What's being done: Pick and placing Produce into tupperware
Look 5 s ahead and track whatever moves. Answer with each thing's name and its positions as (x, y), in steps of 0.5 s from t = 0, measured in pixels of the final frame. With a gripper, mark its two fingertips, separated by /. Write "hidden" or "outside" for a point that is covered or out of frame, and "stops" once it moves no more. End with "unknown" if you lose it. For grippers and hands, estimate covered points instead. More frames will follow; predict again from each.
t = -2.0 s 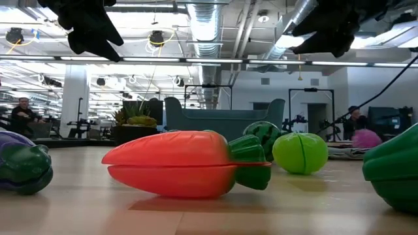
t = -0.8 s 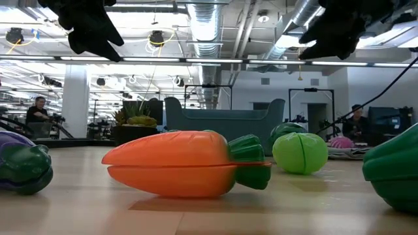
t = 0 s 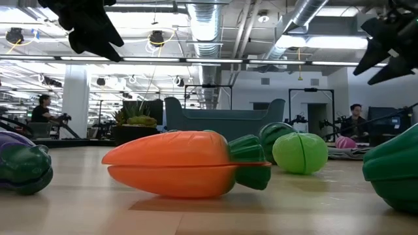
striped toy watermelon: (279, 144) (268, 143) (273, 144) (278, 144) (284, 144) (280, 144) (272, 143) (276, 143) (284, 144) (285, 144) (280, 144)
robot's left gripper: (121, 60)/(123, 46) (124, 57)/(127, 45) (124, 57)/(126, 45) (123, 57)/(121, 45) (117, 63)/(114, 52) (117, 63)/(115, 53) (114, 66)/(111, 57) (113, 67)/(111, 58) (114, 67)/(112, 58) (111, 68)/(109, 60) (111, 69)/(107, 61)
robot's right gripper: (356, 74)/(371, 83) (353, 60)/(372, 71) (348, 71)/(369, 74) (331, 92)/(352, 95) (324, 106)/(343, 108) (326, 120)/(346, 119) (327, 123)/(346, 122) (327, 123)/(347, 122) (332, 127)/(352, 125) (332, 132)/(352, 130) (328, 132)/(354, 130)

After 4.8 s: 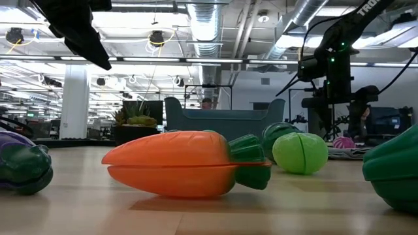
purple toy onion: (344, 146) (344, 146) (344, 146) (344, 146) (344, 146) (344, 146) (344, 146) (344, 146) (344, 144) (342, 134) (339, 115)
robot's right gripper: (329, 132)/(354, 130) (328, 134)/(354, 131) (328, 137)/(354, 134) (330, 141)/(355, 137) (330, 147)/(355, 142) (330, 147)/(354, 142) (334, 149)/(356, 145) (335, 149)/(355, 145) (335, 148)/(355, 144) (332, 137)/(351, 135) (331, 116)/(351, 117)

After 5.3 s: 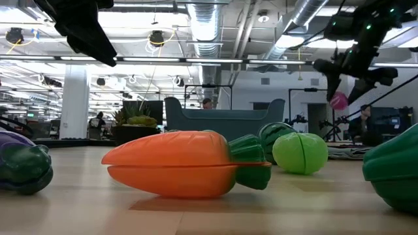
purple toy onion: (338, 101) (333, 84) (318, 66) (301, 48) (282, 41) (261, 42) (242, 48) (227, 60) (214, 74) (202, 87) (202, 99)
robot's left gripper: (116, 65)/(116, 56) (122, 60)/(123, 50) (125, 56)/(127, 45) (126, 55)/(129, 45) (128, 54)/(132, 43) stops
robot's right gripper: (328, 100)/(348, 104) (324, 80)/(341, 89) (310, 61)/(324, 74) (297, 39)/(306, 57) (273, 33)/(281, 53) (255, 29)/(261, 51) (236, 39)/(243, 61) (225, 45)/(231, 67) (212, 52)/(219, 72) (196, 79)/(206, 95) (196, 93)/(208, 105)

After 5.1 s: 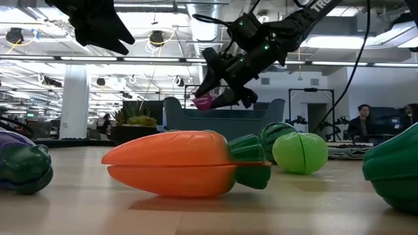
purple toy onion: (203, 102) (204, 103) (199, 108) (200, 115) (202, 117) (200, 116) (199, 115) (199, 118) (199, 122) hidden hidden
robot's right gripper: (197, 95)/(209, 107) (198, 96)/(211, 108) (196, 102)/(209, 113) (194, 108)/(207, 116) (196, 111)/(209, 118) (193, 110)/(207, 117) (192, 110)/(206, 118) (194, 120)/(209, 127) (191, 117)/(206, 125) stops

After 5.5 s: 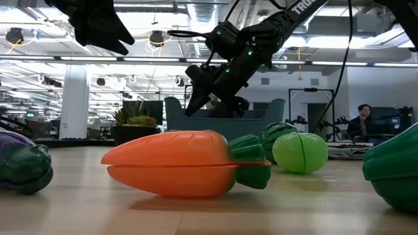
robot's right gripper: (188, 114)/(205, 124) (192, 105)/(209, 116) (200, 73)/(213, 86) (221, 55)/(229, 69) (263, 30)/(263, 50) (309, 64)/(294, 80) (306, 77)/(286, 91) (296, 104)/(275, 113) (291, 122)/(274, 127) (287, 121)/(271, 126) (291, 134)/(272, 139)

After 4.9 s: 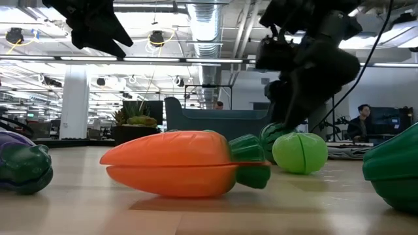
robot's right gripper: (288, 128)/(271, 133) (285, 142)/(269, 144) (278, 139)/(264, 141) (286, 151)/(271, 151) (297, 157)/(283, 155) (296, 156)/(282, 155) (291, 155)/(277, 153) (295, 155)/(279, 153) (297, 155)/(279, 153) (289, 154)/(274, 151) (286, 153)/(273, 150)

